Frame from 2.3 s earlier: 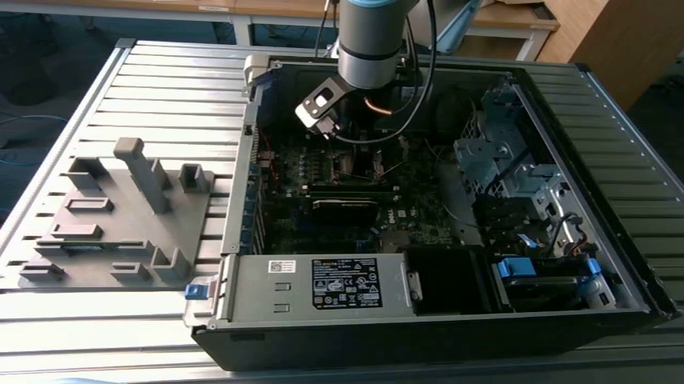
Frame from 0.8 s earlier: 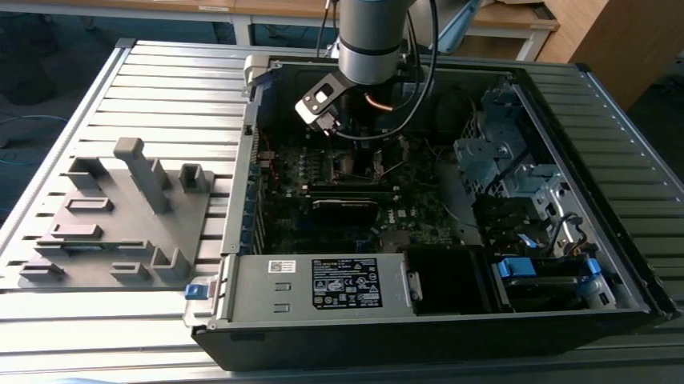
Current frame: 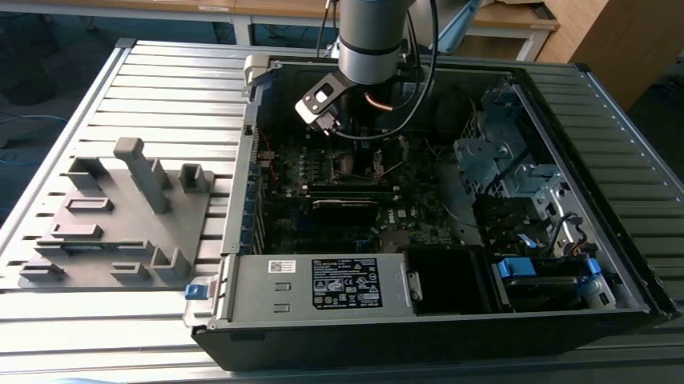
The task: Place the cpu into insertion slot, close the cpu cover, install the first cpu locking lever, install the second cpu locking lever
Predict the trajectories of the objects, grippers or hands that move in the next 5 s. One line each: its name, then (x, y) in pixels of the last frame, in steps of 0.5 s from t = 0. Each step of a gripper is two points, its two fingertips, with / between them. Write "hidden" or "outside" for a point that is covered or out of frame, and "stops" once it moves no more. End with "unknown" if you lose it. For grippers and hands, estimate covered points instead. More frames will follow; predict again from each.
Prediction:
gripper: (361, 172)/(359, 150) (361, 170)/(359, 154) (360, 166)/(359, 158) (360, 162)/(360, 162) stops

